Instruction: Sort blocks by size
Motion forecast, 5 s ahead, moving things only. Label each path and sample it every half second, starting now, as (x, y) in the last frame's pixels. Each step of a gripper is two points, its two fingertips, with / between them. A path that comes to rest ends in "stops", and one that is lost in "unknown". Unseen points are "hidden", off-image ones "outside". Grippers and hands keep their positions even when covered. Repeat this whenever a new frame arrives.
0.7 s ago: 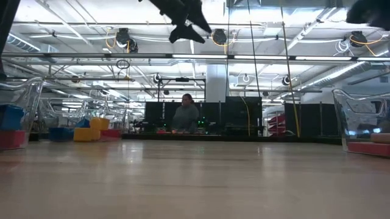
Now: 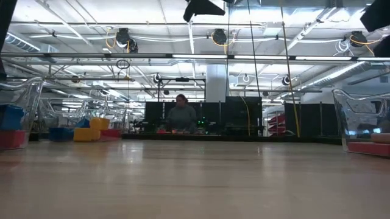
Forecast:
robot's left gripper: (225, 14)/(232, 3) (226, 12)/outside outside outside outside outside (121, 17)/(121, 17) (104, 28)/(104, 28) (97, 31)/(97, 31) (100, 42)/(100, 42) (102, 53)/(102, 53)
robot's right gripper: outside outside (344, 2)/(336, 14) outside outside outside (327, 3)/(327, 3) (321, 26)/(321, 26) (318, 26)/(318, 26) (318, 26)/(318, 26) (317, 30)/(317, 30)

